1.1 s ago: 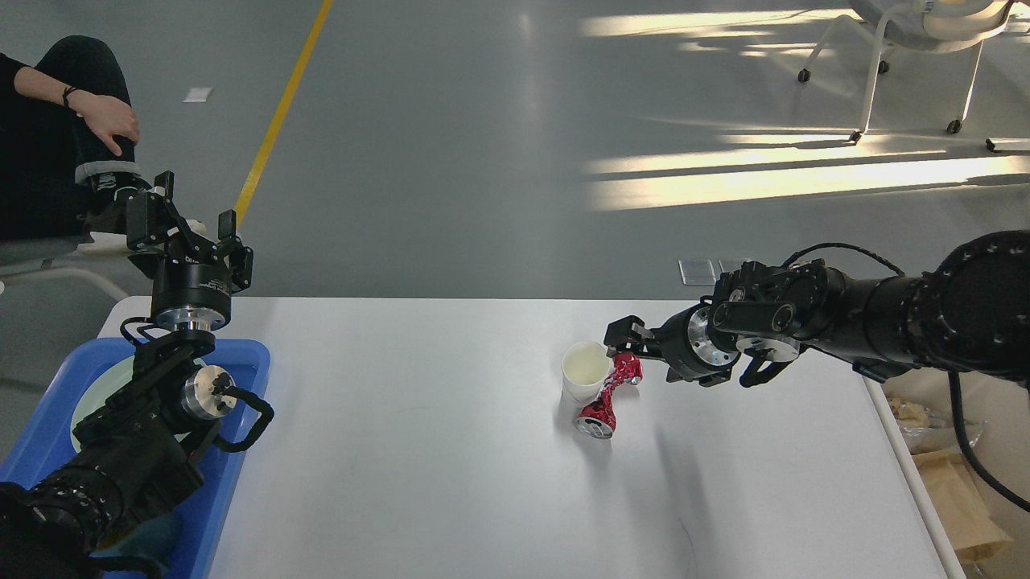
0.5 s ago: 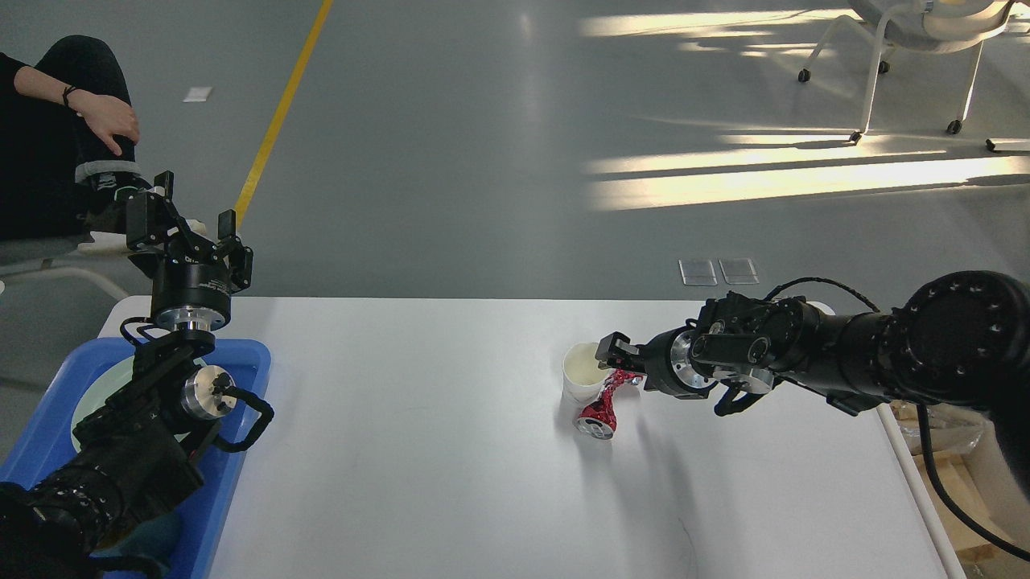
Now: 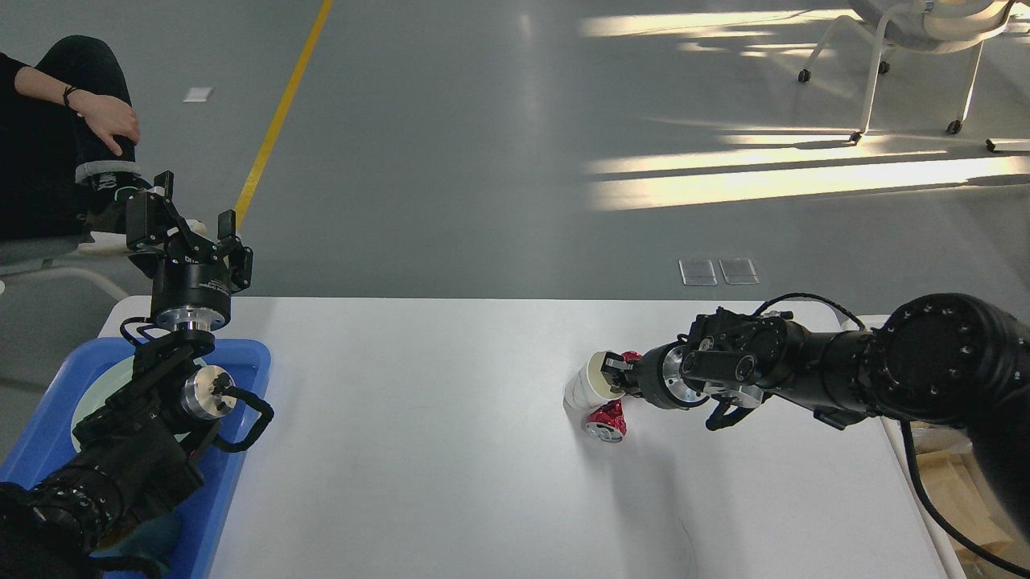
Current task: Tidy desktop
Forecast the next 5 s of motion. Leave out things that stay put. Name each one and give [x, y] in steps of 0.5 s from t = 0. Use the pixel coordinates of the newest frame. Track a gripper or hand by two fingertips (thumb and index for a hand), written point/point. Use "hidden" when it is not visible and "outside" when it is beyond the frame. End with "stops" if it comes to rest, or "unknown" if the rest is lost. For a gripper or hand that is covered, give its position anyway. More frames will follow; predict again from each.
white paper cup: [591, 383] [595, 354] [687, 207] [811, 164] hidden hidden hidden hidden hidden hidden hidden
right gripper: [605, 367]/[615, 383] [610, 335]/[620, 354] [717, 191]/[715, 214] [860, 166]/[855, 198] [915, 264]/[942, 308] [927, 318]/[980, 369] [781, 227]/[841, 275] [644, 251]/[708, 286] [596, 334]/[655, 364] [592, 364]/[640, 391] [597, 385]/[623, 399]
human hand: [119, 154]/[137, 142] [121, 154]/[138, 142] [121, 154]/[138, 142] [122, 152]/[139, 140] [118, 154]/[136, 143] [116, 155]/[133, 144] [111, 153]/[129, 141] [84, 158]/[106, 147] [53, 164]/[78, 153] stops

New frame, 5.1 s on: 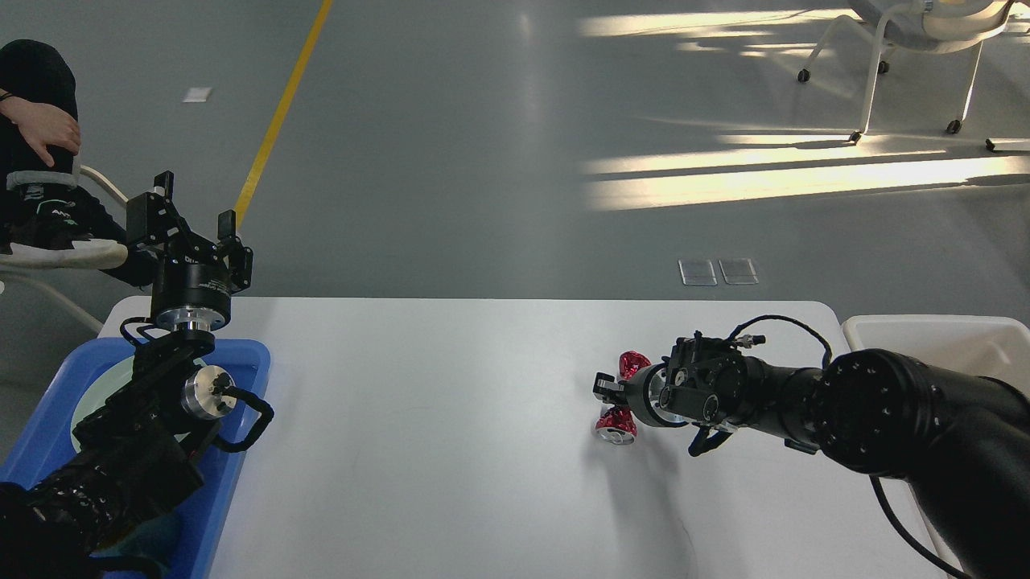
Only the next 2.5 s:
crushed red can: [623, 399] [687, 337] [791, 243] [926, 264] [970, 381] [911, 417]
right gripper: [597, 388]/[621, 400] [669, 315]/[686, 334] [788, 216]/[801, 235] [926, 236]/[942, 258] [983, 320]/[1004, 341] [969, 280]/[999, 293]
human hand: [51, 164]/[76, 153] [74, 159]/[96, 147] [103, 153]/[122, 140] [150, 143]/[164, 131] [164, 140]/[180, 138] [105, 150]/[137, 170]

